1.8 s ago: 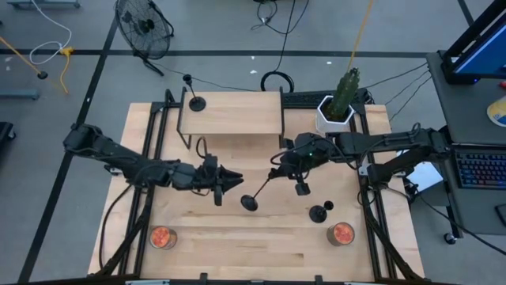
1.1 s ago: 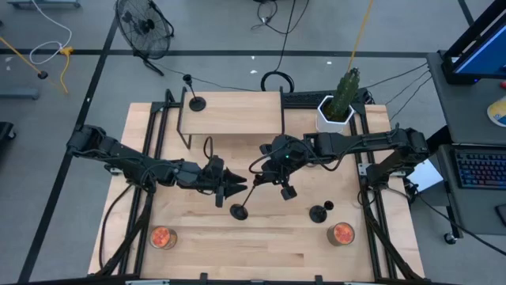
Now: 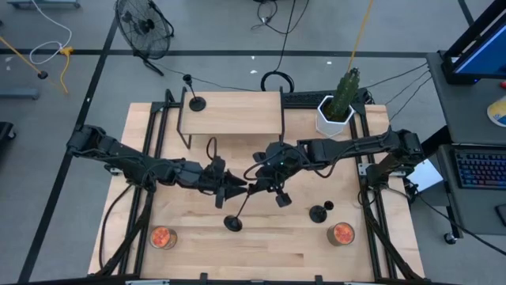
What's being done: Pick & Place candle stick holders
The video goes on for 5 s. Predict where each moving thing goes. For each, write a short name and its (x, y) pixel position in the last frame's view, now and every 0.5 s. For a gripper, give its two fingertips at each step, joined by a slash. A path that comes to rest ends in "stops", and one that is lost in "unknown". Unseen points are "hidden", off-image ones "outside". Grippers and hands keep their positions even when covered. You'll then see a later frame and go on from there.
robot's left gripper: (247, 183)/(248, 190) (248, 184)/(248, 190) (251, 185)/(251, 192) (256, 196)/(255, 202) (255, 198)/(254, 204) (253, 199)/(253, 204) (254, 196)/(254, 201) (254, 199)/(254, 199) (253, 199)/(253, 200) (250, 200)/(251, 201) (250, 196)/(250, 197)
robot's right gripper: (252, 192)/(252, 192) (251, 192)/(251, 192) (250, 191)/(250, 191) (250, 191)/(250, 191) (253, 192)/(253, 192) (253, 192)/(253, 192) (253, 193)/(253, 193) (253, 192)/(253, 192) (253, 193)/(252, 191) (255, 191)/(253, 186) (270, 173)/(270, 173)

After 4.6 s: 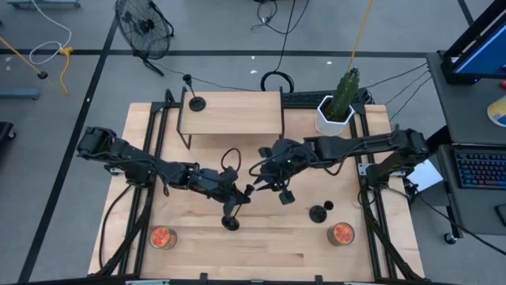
black candlestick holder: (238, 208) (239, 202) (232, 175) (216, 133) (216, 103) (217, 95) stops
robot's left gripper: (250, 200)/(251, 201) (250, 193)/(250, 194) (241, 167)/(242, 168) (218, 121)/(219, 122) (216, 92)/(218, 92) (218, 84)/(219, 84) (218, 80)/(219, 80) (220, 80)/(221, 80) (218, 80)/(220, 81) (217, 81)/(219, 82) (215, 82)/(218, 83)
robot's right gripper: (258, 188)/(256, 183) (273, 170)/(273, 170) (290, 165)/(290, 165) (299, 165)/(299, 165) (298, 156)/(298, 156) (311, 149)/(311, 149) stops

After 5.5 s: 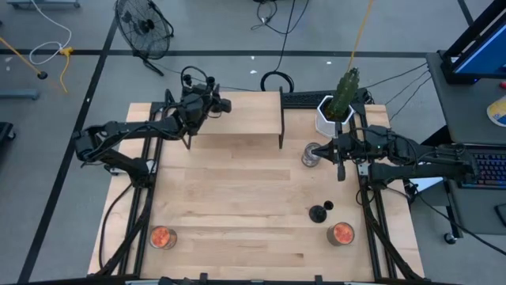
robot's left gripper: (215, 83)/(219, 84) (209, 81)/(220, 84) (211, 86)/(222, 89) (207, 93)/(219, 96) (211, 105)/(224, 109) (211, 129)/(221, 136) (217, 161)/(219, 164) (216, 168)/(216, 169) (204, 166)/(205, 167) (197, 165)/(198, 166) (195, 164)/(196, 165)
robot's right gripper: (312, 151)/(312, 151) (312, 151)/(312, 151) (312, 151)/(312, 151) (312, 151)/(312, 151) (312, 152)/(312, 152) (312, 155)/(312, 155) (314, 170)/(314, 170) (315, 184)/(315, 184) (316, 189)/(316, 189) (326, 200)/(326, 200) (332, 202)/(333, 202)

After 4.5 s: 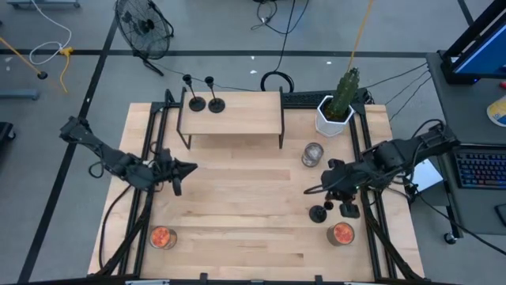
black candlestick holder: (321, 211) (321, 211) (321, 211) (321, 211) (321, 211) (321, 211) (321, 211) (306, 205) (287, 202) (279, 200) (277, 197)
robot's left gripper: (197, 165)/(198, 166) (195, 164)/(196, 165) (195, 163)/(196, 165) (195, 161)/(196, 165) (195, 161)/(196, 165) (195, 161)/(196, 165) (195, 161)/(196, 165) (196, 165)/(197, 169) (202, 167)/(203, 171) (215, 170)/(215, 177) (239, 173)/(239, 185)
robot's right gripper: (326, 200)/(326, 200) (332, 202)/(333, 202) (333, 206)/(333, 200) (330, 204)/(331, 197) (329, 206)/(330, 198) (327, 207)/(328, 201) (326, 204)/(326, 204) (314, 196)/(314, 195) (293, 196)/(293, 195) (286, 191)/(286, 190) (284, 188)/(284, 187)

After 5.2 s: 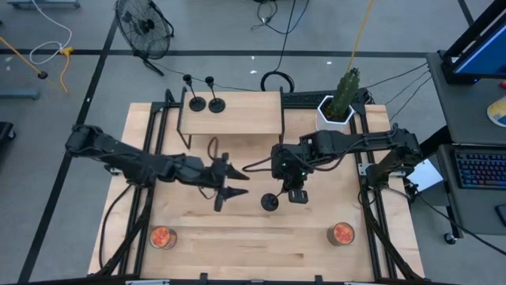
black candlestick holder: (276, 196) (275, 197) (273, 197) (271, 198) (268, 199) (269, 199) (267, 198) (266, 197) (261, 180) (255, 160) (238, 141)
robot's left gripper: (249, 178)/(248, 191) (266, 187)/(265, 199) (278, 187)/(278, 198) (281, 185)/(281, 195) (280, 191)/(280, 195) (281, 193)/(281, 194) (280, 193)/(280, 194) (278, 189)/(278, 191) (278, 180)/(279, 182) (268, 153)/(269, 155) (244, 126)/(245, 128)
robot's right gripper: (284, 188)/(284, 187) (284, 188)/(284, 188) (280, 188)/(280, 188) (277, 191)/(277, 190) (277, 192)/(277, 192) (276, 194)/(276, 190) (279, 194)/(278, 189) (290, 193)/(289, 186) (303, 184)/(303, 183) (308, 185)/(308, 185) (311, 185)/(311, 185)

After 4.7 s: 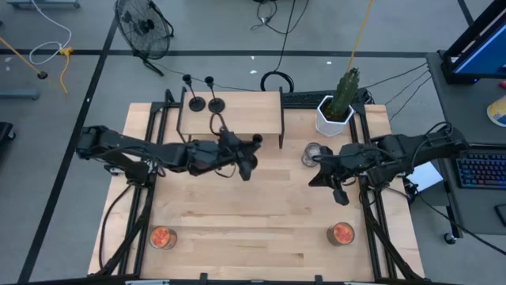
black candlestick holder: (252, 152) (228, 133) (205, 115) (204, 115) (203, 112) (203, 108) stops
robot's left gripper: (260, 142)/(261, 144) (230, 116)/(231, 117) (207, 102)/(209, 103) (201, 105)/(203, 106) (202, 100)/(204, 100) (202, 96)/(204, 97) stops
robot's right gripper: (309, 185)/(309, 185) (311, 183)/(311, 183) (311, 177)/(311, 177) (311, 174)/(311, 174) (314, 171)/(314, 171) (323, 167)/(323, 167) stops

